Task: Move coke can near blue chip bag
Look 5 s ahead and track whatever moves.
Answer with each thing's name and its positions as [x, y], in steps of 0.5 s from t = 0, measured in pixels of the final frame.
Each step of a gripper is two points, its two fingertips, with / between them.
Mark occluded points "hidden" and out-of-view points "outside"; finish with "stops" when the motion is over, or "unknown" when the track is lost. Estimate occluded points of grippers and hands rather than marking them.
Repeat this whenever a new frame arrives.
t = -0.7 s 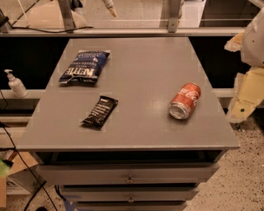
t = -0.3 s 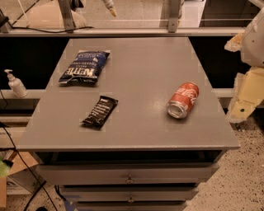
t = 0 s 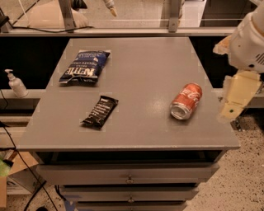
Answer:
red coke can: [186, 101] [183, 100] [184, 101] [185, 101] [184, 101] [184, 101] [183, 100] [182, 100] [183, 85] [180, 70] [168, 66]
robot gripper with yellow fingers: [223, 121]/[214, 51] [215, 121]/[205, 55] [205, 121]/[196, 60] [195, 121]/[187, 64] [187, 121]/[180, 68] [184, 124]/[177, 78] [183, 123]/[176, 84] [184, 121]/[177, 87] [183, 106]/[177, 73] [178, 89]/[174, 59] [165, 84]/[163, 54]

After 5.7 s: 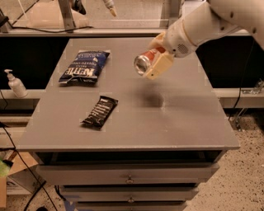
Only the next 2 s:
red coke can: [152, 59] [138, 57] [127, 58] [119, 60] [115, 63]
robot gripper with yellow fingers: [148, 78]/[148, 48] [133, 74]/[134, 46] [122, 74]/[124, 47] [115, 76]/[121, 46] [113, 79]/[124, 40]

